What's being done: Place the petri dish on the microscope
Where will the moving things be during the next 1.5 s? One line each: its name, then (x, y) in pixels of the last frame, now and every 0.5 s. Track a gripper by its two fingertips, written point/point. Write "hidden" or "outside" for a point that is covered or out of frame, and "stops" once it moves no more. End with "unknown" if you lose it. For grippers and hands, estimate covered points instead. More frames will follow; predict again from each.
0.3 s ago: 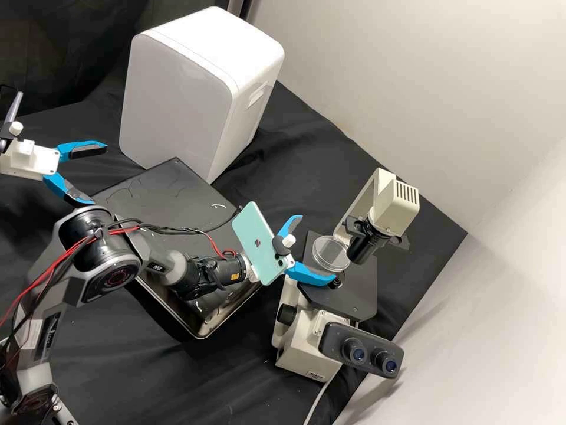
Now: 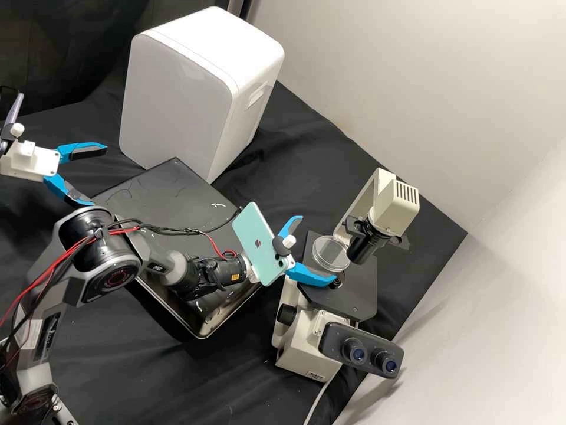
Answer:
right gripper: (303, 217)/(337, 277) (307, 219)/(340, 279) (311, 222)/(345, 280) (316, 225)/(350, 282)

